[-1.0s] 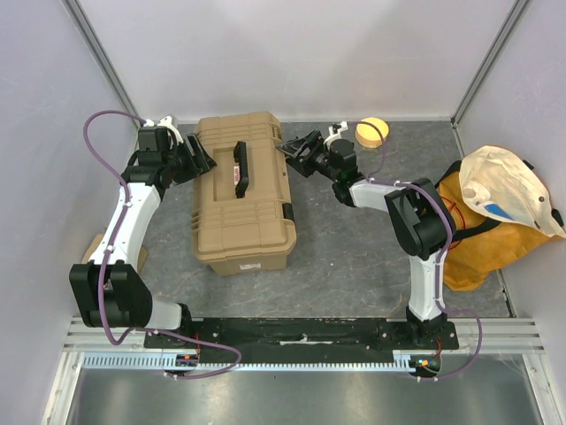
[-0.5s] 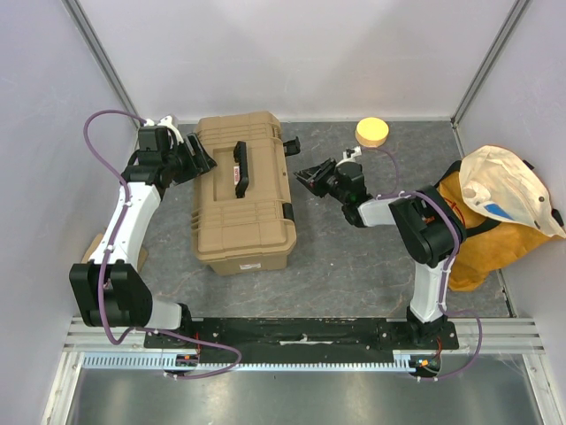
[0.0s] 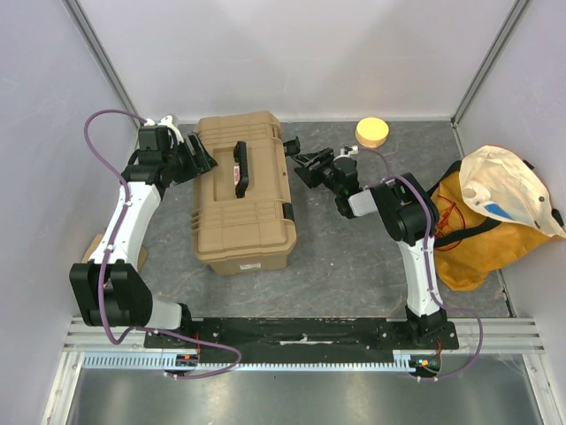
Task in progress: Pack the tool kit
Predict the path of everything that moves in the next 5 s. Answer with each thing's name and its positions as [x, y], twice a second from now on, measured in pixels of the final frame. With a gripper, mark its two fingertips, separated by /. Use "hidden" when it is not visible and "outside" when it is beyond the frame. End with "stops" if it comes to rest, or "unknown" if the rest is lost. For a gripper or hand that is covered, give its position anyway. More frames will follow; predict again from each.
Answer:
robot's left gripper: [195, 172]/[215, 164] [196, 172]/[215, 164] [196, 172]/[215, 164] [196, 172]/[215, 164] [196, 173]/[215, 164] [197, 173]/[216, 166] [205, 167]/[223, 165] [211, 162]/[229, 161] [217, 161]/[236, 161] stops
robot's right gripper: [292, 157]/[295, 169] [289, 142]/[289, 154] [288, 141]/[287, 153] [284, 140]/[287, 152] [281, 138]/[290, 148] [280, 140]/[294, 147] [290, 141]/[305, 147] [302, 147]/[317, 151] [309, 167]/[322, 170] [327, 150]/[334, 150] [328, 154]/[328, 154]

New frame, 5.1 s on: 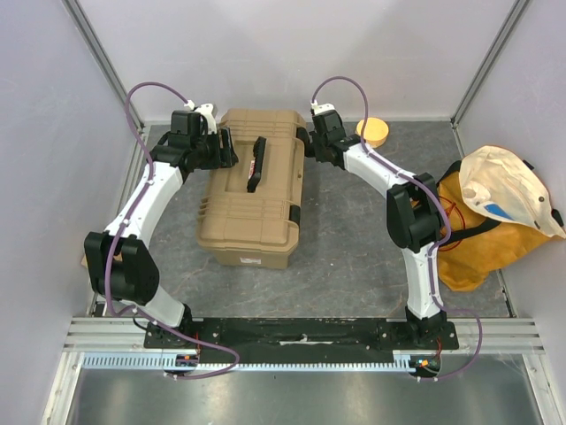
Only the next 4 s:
tan toolbox with black handle: [253, 189] [253, 189] [254, 188] [257, 186] [269, 181] [276, 178] stops
robot's left gripper: [218, 162]/[238, 161] [220, 162]/[238, 161] [222, 163]/[239, 162] [225, 159]/[242, 159] [241, 148]/[255, 144] [227, 161]/[249, 153] [176, 180]/[204, 171] [149, 220]/[179, 213] [131, 224]/[164, 219]
robot's right gripper: [325, 153]/[325, 153] [317, 152]/[317, 152] [311, 156]/[311, 156] [306, 157]/[306, 157] [321, 155]/[321, 155] [349, 139]/[361, 143] [382, 134]/[413, 143] [442, 158]/[476, 173] [463, 159]/[496, 177]

